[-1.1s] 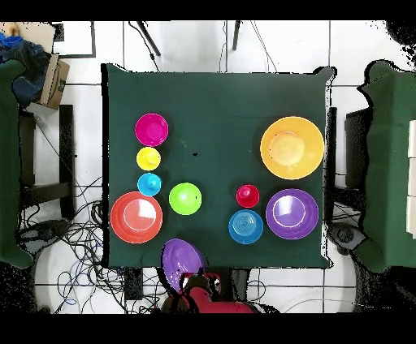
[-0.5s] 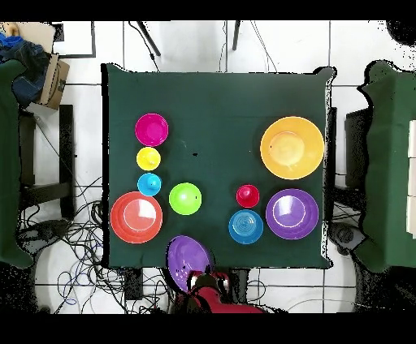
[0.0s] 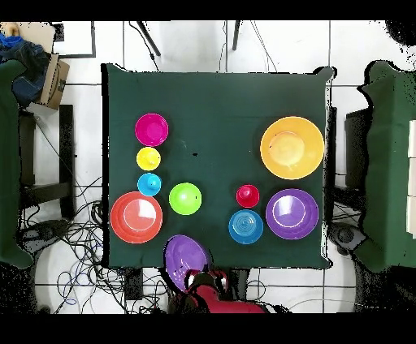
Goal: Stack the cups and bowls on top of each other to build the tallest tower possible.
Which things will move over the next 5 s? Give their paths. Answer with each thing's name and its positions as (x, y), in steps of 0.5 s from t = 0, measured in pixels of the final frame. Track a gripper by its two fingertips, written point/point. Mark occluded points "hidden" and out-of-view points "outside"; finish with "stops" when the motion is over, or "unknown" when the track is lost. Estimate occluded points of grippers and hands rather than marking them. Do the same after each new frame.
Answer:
purple bowl: (187, 263) (185, 264) (184, 264) (182, 265) (180, 264) (180, 263) (180, 261) (179, 257) (181, 251) (184, 242) (186, 233)
gripper: (209, 264)/(209, 264) (207, 265)/(207, 265) (207, 265)/(207, 265) (205, 265)/(205, 265) (203, 264)/(203, 264) (202, 262)/(202, 262) (202, 260)/(202, 260) (201, 255)/(201, 255) (203, 247)/(203, 247) (206, 238)/(206, 238) (208, 229)/(208, 229)

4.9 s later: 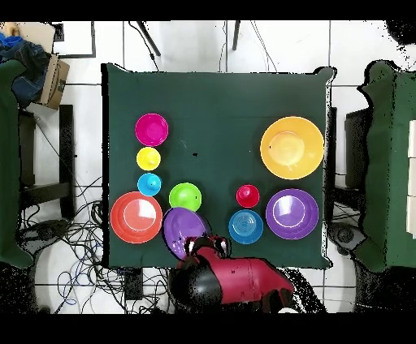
purple bowl: (186, 235) (186, 228) (185, 225) (184, 223) (184, 222) (183, 220) (184, 218) (186, 216) (185, 215) (186, 212) (188, 208)
gripper: (207, 232)/(207, 232) (209, 226)/(209, 226) (206, 222)/(206, 222) (206, 220)/(206, 220) (206, 219)/(206, 219) (206, 217)/(206, 217) (206, 216)/(206, 216) (208, 216)/(208, 216) (208, 215)/(208, 215) (209, 211)/(209, 211) (211, 208)/(211, 208)

